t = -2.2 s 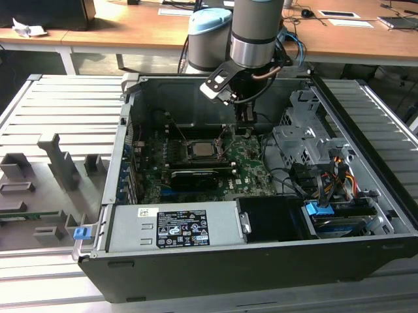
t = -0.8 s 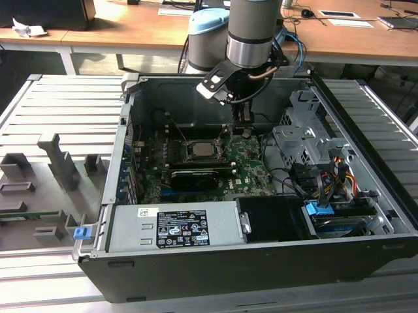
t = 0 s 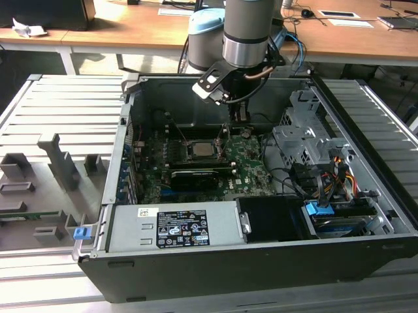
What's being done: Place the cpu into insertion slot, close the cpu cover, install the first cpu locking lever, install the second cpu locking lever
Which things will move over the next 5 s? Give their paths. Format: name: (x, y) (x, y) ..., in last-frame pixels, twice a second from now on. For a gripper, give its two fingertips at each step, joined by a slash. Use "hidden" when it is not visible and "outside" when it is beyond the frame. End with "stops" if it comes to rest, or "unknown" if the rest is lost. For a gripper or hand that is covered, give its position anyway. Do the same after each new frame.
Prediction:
metal CPU socket cover: (223, 140) (221, 139) (218, 139) (214, 143) (210, 146) (205, 149) stops
gripper: (234, 135)/(234, 134) (232, 135)/(232, 134) (227, 135)/(227, 135) (223, 136)/(223, 136) (220, 137)/(220, 136) (217, 139)/(217, 139) (215, 141)/(215, 141) (211, 142)/(211, 142) (206, 142)/(206, 142) stops

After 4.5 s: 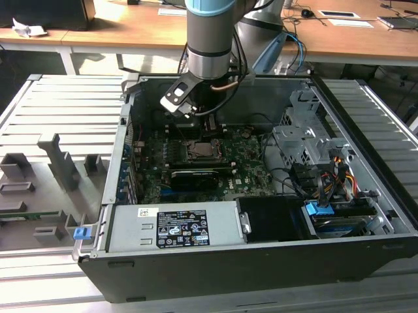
gripper: (205, 142)/(205, 142) (205, 142)/(205, 142) (205, 142)/(205, 142) (205, 141)/(205, 141) (206, 136)/(205, 135) (206, 132)/(205, 132) (206, 127)/(206, 127) stops

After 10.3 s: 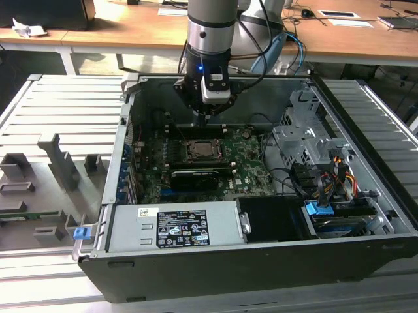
gripper: (202, 126)/(202, 126) (202, 126)/(202, 126) (202, 127)/(201, 127) (201, 127)/(201, 127) (201, 127)/(201, 127) (199, 127)/(199, 127) (199, 128)/(199, 128) (198, 128)/(198, 128) (194, 129)/(194, 129) (191, 129)/(190, 129) (189, 129)/(189, 129)

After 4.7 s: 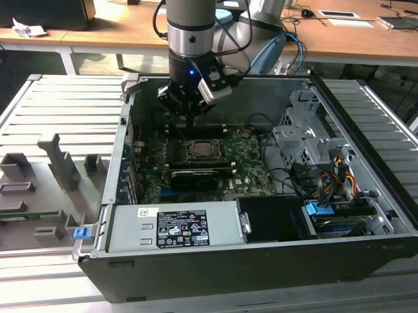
gripper: (190, 129)/(189, 129) (189, 129)/(188, 129) (186, 129)/(185, 129) (183, 129)/(182, 129) (180, 129)/(180, 129) (177, 129)/(177, 129) (175, 130)/(175, 130) stops

